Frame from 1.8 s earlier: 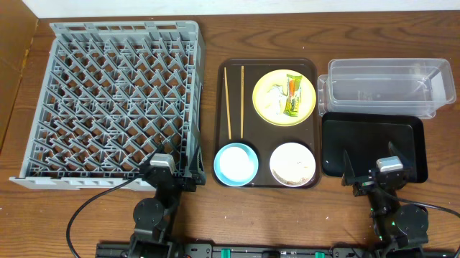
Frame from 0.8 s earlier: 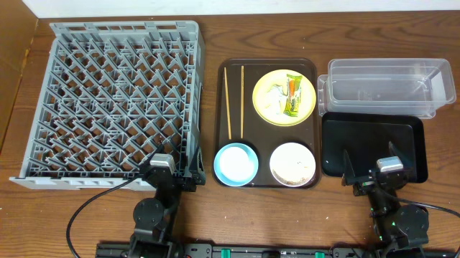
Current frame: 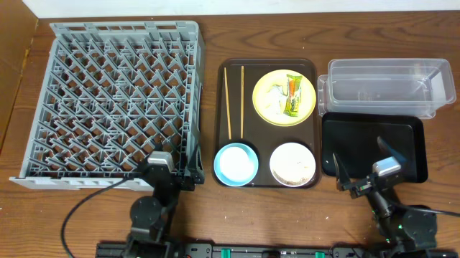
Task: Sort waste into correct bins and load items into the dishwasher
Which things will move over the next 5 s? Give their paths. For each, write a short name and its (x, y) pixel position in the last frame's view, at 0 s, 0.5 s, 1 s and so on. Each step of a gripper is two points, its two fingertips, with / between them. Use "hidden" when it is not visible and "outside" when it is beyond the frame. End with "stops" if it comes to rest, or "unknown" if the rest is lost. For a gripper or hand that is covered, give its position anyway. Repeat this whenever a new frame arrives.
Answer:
crumpled white napkin: (274, 98) (274, 98) (274, 98) hidden hidden (321, 71) (351, 97) hidden (352, 102) stops
green and orange snack wrapper: (293, 95) (293, 95) (293, 95) (293, 95) (293, 95) (293, 95) (293, 95) (294, 95) (325, 82) (369, 79) (366, 88)
robot's left gripper: (162, 145)/(196, 146) (165, 126)/(203, 125) (171, 118)/(208, 116) stops
robot's right gripper: (335, 153)/(376, 138) (328, 116)/(367, 102) (270, 89)/(300, 76) (263, 101)/(282, 95) (274, 101)/(274, 101) (340, 60)/(340, 60) (318, 68)/(337, 68) (282, 94)/(303, 91) (302, 83)/(302, 83) (375, 75)/(381, 78) (366, 65)/(377, 72)

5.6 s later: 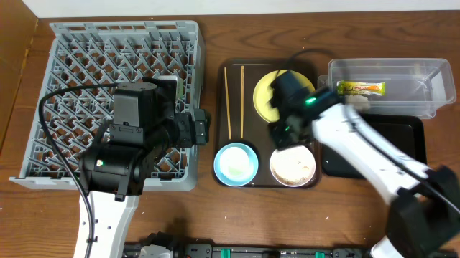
pale pink bowl: (293, 164) (295, 154) (296, 137) (334, 125) (355, 128) (360, 125) (360, 127) (360, 129) (356, 127) (313, 131) (302, 141)
rice food scraps: (293, 166) (296, 157) (297, 141) (339, 130) (365, 150) (369, 154) (369, 154) (369, 154) (369, 154) (369, 154) (367, 150)
robot's right gripper: (273, 146)/(285, 143) (276, 163)/(276, 163) (276, 141)/(276, 141) (319, 115)/(319, 115) (356, 120)/(356, 120) (359, 118)/(359, 118) (358, 120)/(358, 120) (357, 121)/(357, 121) (353, 118)/(353, 118) (301, 131)/(301, 131) (278, 155)/(280, 154)

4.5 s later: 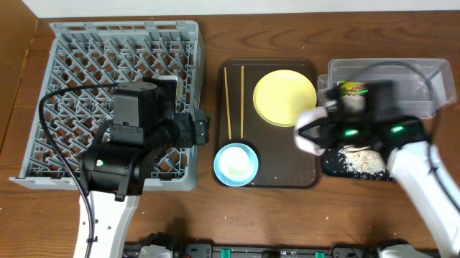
pale pink bowl: (313, 131) (302, 141) (295, 148) stops
wooden chopstick: (242, 102) (242, 102) (242, 102) (242, 102) (242, 102) (245, 102) (234, 77) (178, 85) (180, 93) (183, 101) (183, 102)
robot's left gripper: (171, 118)/(208, 117) (171, 118)/(208, 117) (177, 115)/(214, 114) (215, 105)/(237, 105) (234, 107)/(248, 108) (242, 111)/(244, 111) (229, 90)/(231, 90) (177, 96)/(178, 96) (182, 97)/(197, 98) (220, 107)/(234, 108) (228, 111)/(230, 111)
robot's right gripper: (301, 131)/(301, 131) (278, 155)/(280, 154) (281, 119)/(301, 114) (316, 95)/(335, 98) (307, 104)/(325, 106) (308, 104)/(324, 106) stops

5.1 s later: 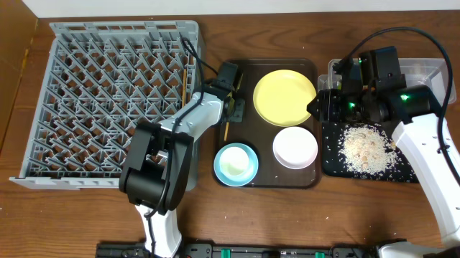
wooden chopstick: (231, 105) (199, 85) (178, 102) hidden (183, 105) (183, 105) (183, 105) (183, 105) (183, 105) hidden hidden
white cup: (234, 162) (234, 162) (234, 162) (234, 162) (234, 162) (234, 162) (234, 162) (239, 158) (259, 114) (252, 121) (246, 128)
robot's left gripper: (228, 112)/(229, 112) (195, 96)/(196, 96) (172, 113)/(182, 113) (197, 127)/(213, 127) (216, 153)/(229, 153) (211, 156)/(224, 155) (166, 156)/(186, 147) (167, 158)/(188, 148) (218, 111)/(231, 106) (233, 120)/(237, 120) (240, 123)/(242, 125)
robot's right gripper: (309, 107)/(325, 109) (309, 108)/(325, 110) (309, 108)/(325, 110) (308, 107)/(331, 109) (310, 106)/(334, 108) (306, 110)/(323, 110) (241, 150)/(257, 141) (246, 153)/(246, 153) (263, 104)/(263, 104) (243, 115)/(243, 115) (239, 118)/(239, 118)

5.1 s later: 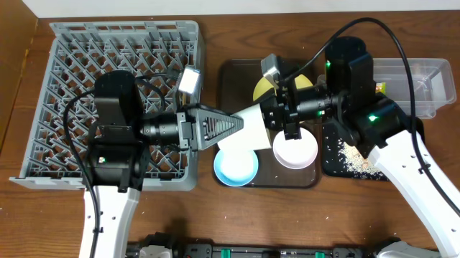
white cup: (244, 130) (253, 119) (219, 121) (160, 126) (122, 136) (116, 154) (110, 161) hidden hidden hidden hidden
robot's left gripper: (240, 120)/(243, 123) (246, 118)/(248, 125) (246, 117)/(248, 122) (168, 103)/(173, 93) (88, 164)/(100, 143) (97, 168)/(108, 150) (91, 165)/(106, 136) (152, 132)/(181, 124) (166, 131)/(202, 133) stops
robot's right gripper: (239, 116)/(239, 116) (249, 104)/(249, 104) (248, 107)/(247, 95) (285, 88)/(293, 77) (272, 118)/(295, 107) (273, 120)/(296, 109) (273, 120)/(297, 108) (285, 109)/(314, 101) (285, 109)/(321, 102) (287, 121)/(322, 113) (319, 116)/(362, 95)

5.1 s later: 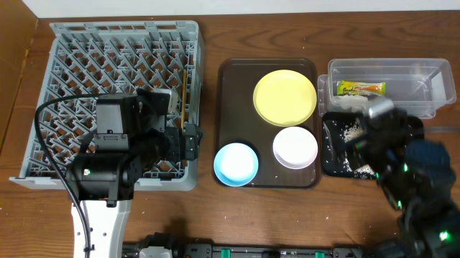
pale pink bowl: (295, 148) (295, 148) (295, 148) (295, 148) (295, 148) (295, 148) (289, 141) (239, 106) (169, 71) (147, 60) (140, 56)
robot's left gripper: (166, 131)/(202, 132) (166, 131)/(202, 132) (166, 131)/(202, 132) (166, 131)/(202, 132) (207, 114)/(236, 116) (259, 132)/(281, 135) (283, 150)/(285, 150) (226, 107)/(227, 106) (125, 80)/(127, 79) (126, 61)/(127, 60) (135, 53)/(137, 53)
robot's right gripper: (328, 126)/(371, 108) (352, 153)/(394, 147) (351, 149)/(393, 144) stops

